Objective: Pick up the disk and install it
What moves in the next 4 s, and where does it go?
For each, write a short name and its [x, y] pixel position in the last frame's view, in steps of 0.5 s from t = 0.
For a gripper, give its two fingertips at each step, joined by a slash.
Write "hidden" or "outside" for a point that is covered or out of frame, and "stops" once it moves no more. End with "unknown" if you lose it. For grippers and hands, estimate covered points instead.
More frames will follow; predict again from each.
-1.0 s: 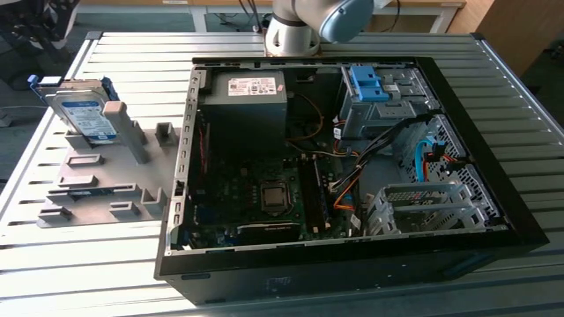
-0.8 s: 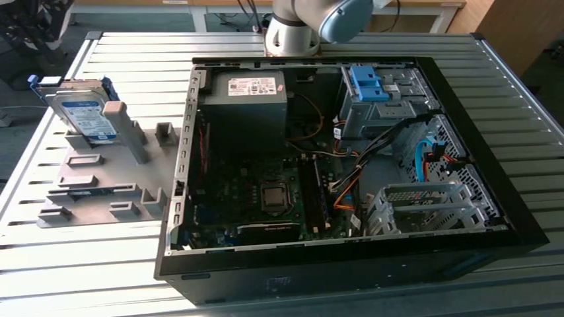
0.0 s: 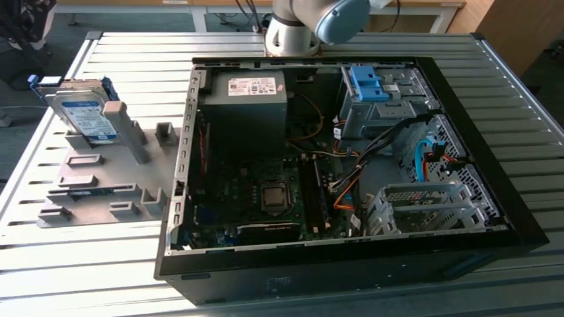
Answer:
gripper: [51, 63]/[50, 63] [41, 64]/[41, 64] stops

